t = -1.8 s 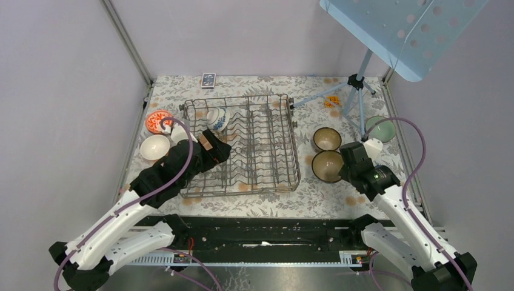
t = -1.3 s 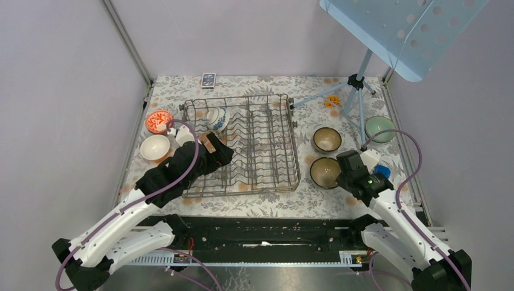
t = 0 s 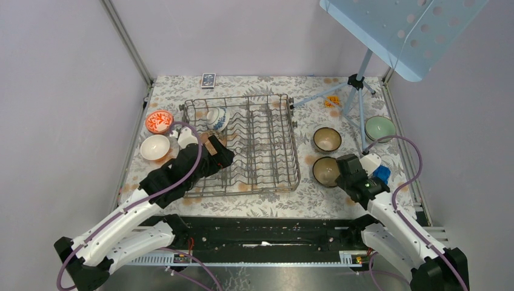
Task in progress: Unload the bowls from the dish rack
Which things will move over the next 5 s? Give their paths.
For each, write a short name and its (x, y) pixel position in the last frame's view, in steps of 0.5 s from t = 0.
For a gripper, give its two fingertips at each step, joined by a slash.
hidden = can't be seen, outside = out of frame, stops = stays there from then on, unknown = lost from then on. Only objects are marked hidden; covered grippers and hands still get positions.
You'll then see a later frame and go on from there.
robot's left gripper: (212, 162)/(232, 153) (211, 162)/(232, 153) (204, 149)/(228, 142) (205, 144)/(230, 139) (190, 144)/(210, 134) (181, 152)/(195, 140) (181, 155)/(194, 141) stops
robot's right gripper: (342, 179)/(344, 180) (334, 166)/(350, 176) (309, 152)/(324, 156) (278, 144)/(290, 145) (238, 137)/(250, 140) (214, 146)/(228, 152) (209, 141)/(224, 150) (208, 144)/(224, 154) (207, 143)/(222, 153) (205, 142)/(219, 150) (205, 140)/(218, 146)

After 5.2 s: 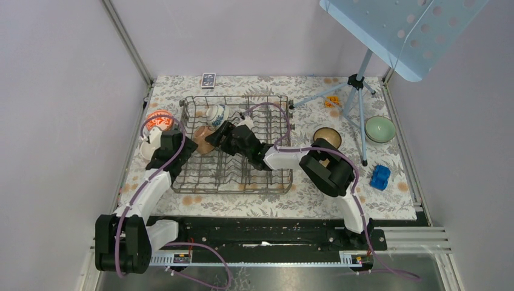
brown bowl: (206, 140) (205, 138) (202, 138) (199, 137) (198, 136) (197, 138) (197, 138) (207, 132) (251, 125) (274, 144) (274, 169)
robot's left gripper: (180, 158)/(192, 144) (181, 158)/(193, 144) (181, 158)/(193, 144) (181, 158)/(193, 144) (180, 159)/(192, 145) (168, 154)/(180, 137) (159, 145)/(171, 126) (160, 137)/(175, 119) (197, 111)/(214, 100) (211, 112)/(231, 106) (237, 124)/(259, 134)
robot's right gripper: (207, 138)/(218, 144) (209, 137)/(216, 140) (206, 136)/(209, 138) (204, 133)/(205, 134) (201, 132)/(201, 132) (200, 133)/(200, 133) (199, 133)/(199, 133) (210, 130)/(210, 130) (251, 131)/(251, 131) (272, 163)/(272, 163) (277, 193)/(277, 193)

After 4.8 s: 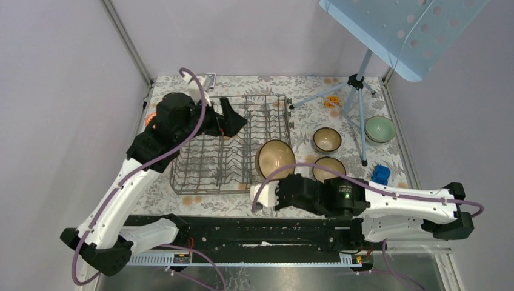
brown bowl: (275, 160) (271, 181) (271, 180) (272, 180) (266, 174) (259, 168) (255, 165) stops
robot's left gripper: (226, 117)/(247, 120) (252, 137)/(274, 156) (243, 151)/(259, 165) (255, 163)/(260, 168) (260, 166)/(260, 167) (255, 168)/(255, 168) (239, 159)/(239, 159) (238, 163)/(239, 163) stops
robot's right gripper: (277, 181)/(277, 181) (277, 200)/(277, 200) (277, 198)/(277, 198) (277, 197)/(277, 197) (277, 199)/(277, 199) (264, 208)/(264, 179) (264, 155)/(290, 143) (266, 148)/(281, 146) (268, 155)/(274, 154) (267, 157)/(272, 156) (270, 159)/(270, 159)

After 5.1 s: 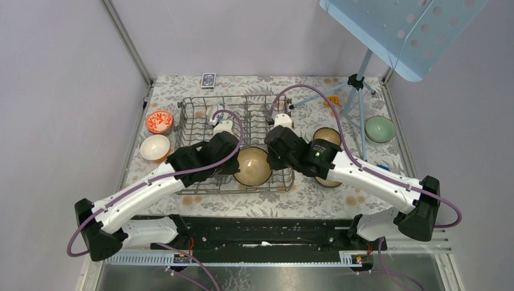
brown bowl: (252, 166) (278, 171) (317, 159) (325, 159) (328, 162) (328, 165) stops
robot's left gripper: (236, 164)/(237, 164) (229, 156)/(253, 154) (218, 155)/(241, 151) (220, 159)/(243, 154) (222, 161)/(244, 156) (222, 163)/(245, 158) (224, 163)/(245, 158) (225, 164)/(247, 158) stops
robot's right gripper: (270, 159)/(270, 159) (295, 163)/(295, 163) (338, 157)/(338, 157) (348, 163)/(348, 163) (347, 168)/(347, 168) (346, 171)/(346, 171) (346, 173)/(346, 173) (344, 173)/(346, 174) (340, 169)/(350, 175) (338, 162)/(351, 167) (343, 166)/(350, 168)

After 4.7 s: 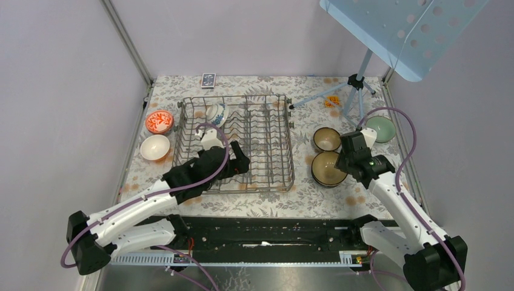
robot's left gripper: (227, 165)/(248, 160) (227, 166)/(249, 162) (228, 166)/(249, 161) (228, 167)/(249, 163) (228, 168)/(250, 163) (228, 167)/(250, 163) (224, 156)/(247, 153) (198, 135)/(221, 129) (191, 132)/(205, 120) (195, 128)/(208, 116) (195, 129)/(207, 117)
robot's right gripper: (341, 163)/(351, 166) (346, 167)/(349, 168) (344, 169)/(345, 170) (343, 168)/(347, 170) (343, 171)/(344, 171) (339, 169)/(347, 172) (331, 140)/(347, 144) (281, 134)/(293, 135) (240, 107)/(254, 113) (229, 99)/(240, 107) (222, 106)/(233, 114)

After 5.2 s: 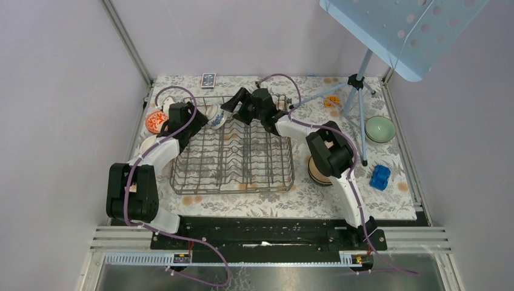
blue and white patterned bowl: (217, 116) (215, 115) (213, 114) (212, 115) (209, 114) (207, 113) stops
robot's right gripper: (222, 107)/(233, 116) (221, 109)/(230, 116) (219, 106)/(224, 111) (219, 112)/(224, 117) (217, 110)/(220, 114) (213, 106)/(216, 110) (212, 109)/(215, 113) (214, 112)/(220, 116) (224, 105)/(232, 109) (242, 110)/(253, 113) (257, 129)/(267, 131)

